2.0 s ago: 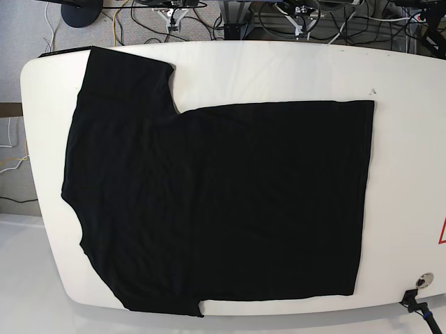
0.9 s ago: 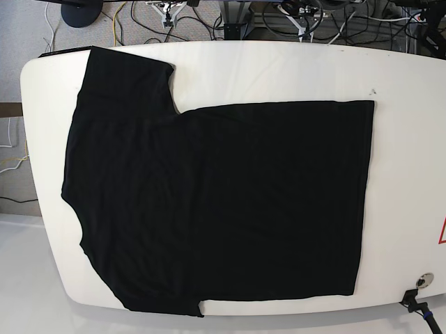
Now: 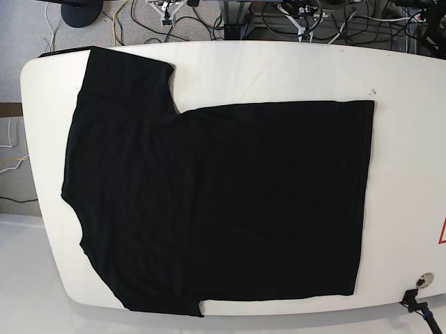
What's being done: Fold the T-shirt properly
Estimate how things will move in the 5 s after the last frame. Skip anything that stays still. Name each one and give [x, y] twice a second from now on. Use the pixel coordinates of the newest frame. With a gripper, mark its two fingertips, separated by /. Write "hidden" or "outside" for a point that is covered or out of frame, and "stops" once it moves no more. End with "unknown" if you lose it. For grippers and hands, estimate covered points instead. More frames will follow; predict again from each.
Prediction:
robot's left gripper: [297, 17]/[297, 17] [298, 19]/[298, 19] [298, 18]/[298, 18] [297, 18]/[297, 18] [300, 15]/[300, 15] [302, 18]/[302, 18] [337, 7]/[337, 7] [346, 10]/[345, 10] [361, 23]/[360, 23] [372, 34]/[371, 34] [398, 89]/[397, 88]
robot's right gripper: [174, 2]/[174, 2] [175, 3]/[175, 3] [175, 2]/[175, 2] [176, 4]/[176, 4] outside [171, 6]/[171, 6] outside outside [96, 10]/[95, 10] [77, 28]/[77, 28] [79, 84]/[70, 84]

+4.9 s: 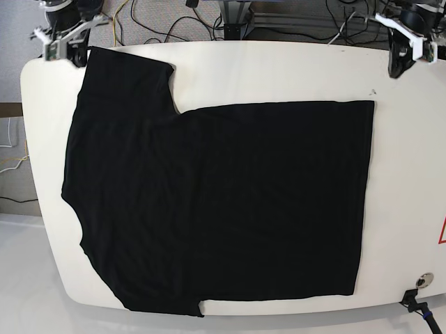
robot's left gripper: [394, 78]/[394, 78] [403, 107]/[391, 104] [409, 125]/[387, 120] [411, 131]/[391, 129] [399, 150]/[381, 149] [395, 148]/[377, 146] [391, 132]/[375, 132] [392, 123]/[376, 124] [389, 114]/[373, 115] [381, 108]/[369, 109] [370, 112]/[369, 112]
robot's right gripper: [83, 68]/[82, 68] [70, 91]/[56, 89] [62, 100]/[44, 98] [64, 112]/[47, 109] [78, 109]/[60, 107] [82, 112]/[65, 108] [82, 103]/[66, 98] [92, 100]/[76, 96] [95, 100]/[80, 96] [94, 97]/[83, 95] [90, 95]/[89, 95]

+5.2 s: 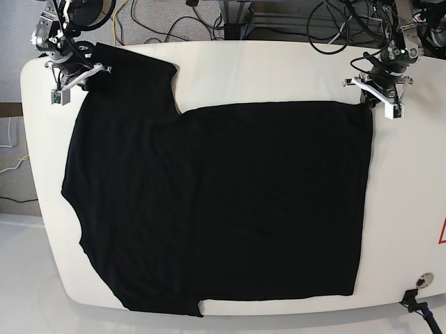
black T-shirt: [209, 192] [197, 165] [198, 159] [197, 170] [197, 190] [203, 199] [206, 203] stops
robot's left gripper: [367, 111]/[366, 111] [375, 88]/[374, 88] [380, 77]/[379, 77] [391, 116]/[390, 116] [400, 157]/[399, 157] [407, 175]/[407, 175] [406, 187]/[405, 187] [407, 188]/[400, 189] [402, 177]/[393, 179] [387, 168]/[386, 168] [369, 160]/[368, 160]
robot's right gripper: [92, 91]/[92, 91] [65, 66]/[64, 66] [62, 59]/[61, 59] [58, 101]/[58, 101] [66, 135]/[66, 135] [80, 161]/[80, 161] [79, 190]/[79, 190] [85, 180]/[79, 179] [71, 177]/[62, 175] [76, 155]/[76, 155] [78, 140]/[78, 140]

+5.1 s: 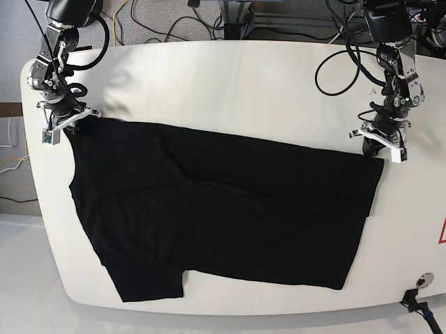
black T-shirt: [208, 205] [205, 202] [203, 200] [203, 200] [203, 200] [203, 200] [204, 200] [204, 200] [205, 199] [208, 196] [220, 184]
robot's left gripper: [369, 153]/[369, 154] [380, 121]/[380, 121] [379, 124]/[379, 124] [383, 124]/[380, 124] [400, 164]/[384, 162] [387, 177]/[371, 175] [379, 179]/[364, 177] [372, 177]/[371, 176] [372, 176]/[371, 176] [374, 174]/[373, 174] [374, 171]/[373, 171]
robot's right gripper: [79, 137]/[79, 137] [80, 121]/[79, 121] [79, 121]/[79, 121] [83, 120]/[83, 120] [83, 120]/[83, 120] [83, 120]/[83, 120] [83, 120]/[83, 120] [90, 128]/[82, 126] [72, 116]/[56, 111] [82, 113]/[65, 106] [76, 110]/[74, 109]

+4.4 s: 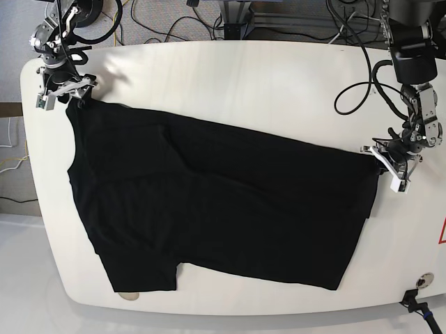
black T-shirt: [206, 198] [217, 187] [229, 175] [232, 149] [229, 140] stops
robot's left gripper: [374, 175]/[373, 175] [374, 173]/[373, 173] [386, 129]/[385, 129] [389, 82]/[388, 82] [392, 75]/[391, 75] [410, 92]/[392, 86] [407, 176]/[389, 170] [391, 206]/[375, 203] [394, 201]/[379, 199] [398, 200]/[382, 199] [404, 202]/[389, 202]
robot's right gripper: [83, 112]/[66, 105] [76, 111]/[73, 109] [77, 105]/[76, 104] [78, 73]/[76, 73] [74, 68]/[72, 67] [76, 84]/[56, 83] [80, 151]/[59, 151] [109, 205]/[89, 204] [111, 207]/[94, 203] [126, 208]/[111, 205] [123, 202]/[121, 201]

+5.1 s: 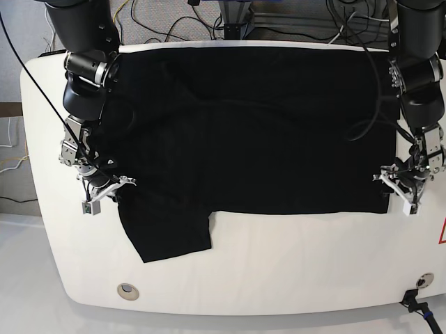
black T-shirt: [229, 137] [229, 137] [229, 137] [230, 139] [231, 132] [229, 113] [226, 101] [226, 99] [226, 99] [227, 98] [230, 94]
robot's left gripper: [399, 199]/[383, 199] [395, 200]/[380, 201] [385, 202]/[371, 203] [378, 204]/[377, 204] [385, 207]/[384, 207] [399, 180]/[398, 180] [400, 128]/[386, 123] [413, 160]/[393, 152] [407, 164]/[387, 156] [407, 164]/[387, 156] [400, 163]/[380, 155]
robot's right gripper: [122, 202]/[121, 201] [123, 201]/[121, 201] [123, 200]/[121, 199] [121, 202]/[120, 202] [106, 201]/[104, 202] [97, 155]/[95, 155] [111, 114]/[100, 117] [109, 153]/[85, 157] [142, 172]/[122, 173] [147, 168]/[137, 168] [143, 160]/[141, 161]

